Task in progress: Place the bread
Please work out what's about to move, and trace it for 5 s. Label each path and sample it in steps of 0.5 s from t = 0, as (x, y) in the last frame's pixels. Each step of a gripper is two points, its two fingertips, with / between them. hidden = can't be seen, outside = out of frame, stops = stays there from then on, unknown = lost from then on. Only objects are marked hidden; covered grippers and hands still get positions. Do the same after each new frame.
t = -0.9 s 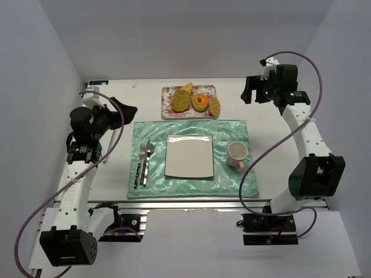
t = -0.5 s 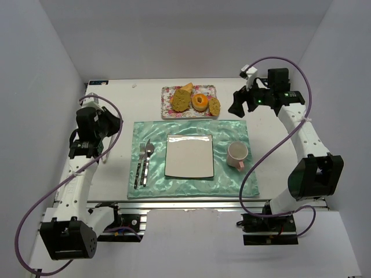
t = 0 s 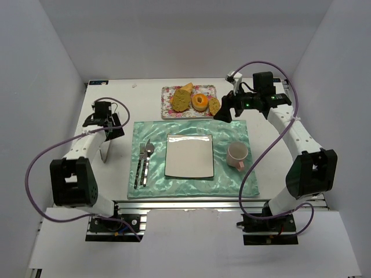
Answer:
metal tongs: (106, 137) (106, 137) (106, 137) (106, 136) (108, 133) (119, 123) (145, 112) (167, 96) (164, 100) (164, 108) (167, 104)
large bread slice: (181, 101) (181, 101) (181, 101) (181, 101) (181, 101) (181, 101) (181, 101) (181, 101) (181, 105) (184, 105) (189, 97)
robot's left gripper: (102, 140)/(118, 135) (99, 140)/(116, 138) (97, 142)/(113, 141) (96, 144)/(113, 142) (104, 141)/(112, 140) (113, 134)/(117, 133) (144, 119)/(151, 116) (160, 100)/(168, 100) (157, 103)/(165, 104) (160, 114)/(165, 115) (164, 111)/(166, 111)

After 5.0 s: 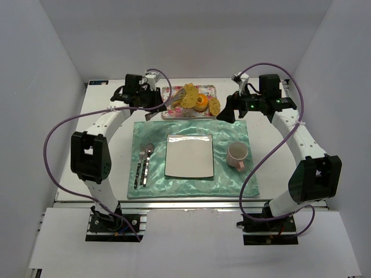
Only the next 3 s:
metal tongs: (168, 104) (172, 135) (168, 154) (160, 147) (124, 131) (111, 142) (108, 143)
large bread slice: (190, 96) (196, 130) (193, 156) stops
robot's left gripper: (164, 109)/(166, 109) (165, 141)/(167, 141) (160, 159)/(167, 161) (158, 150)/(164, 151) (118, 130)/(125, 128) (105, 149)/(115, 147) (101, 152)/(117, 148)

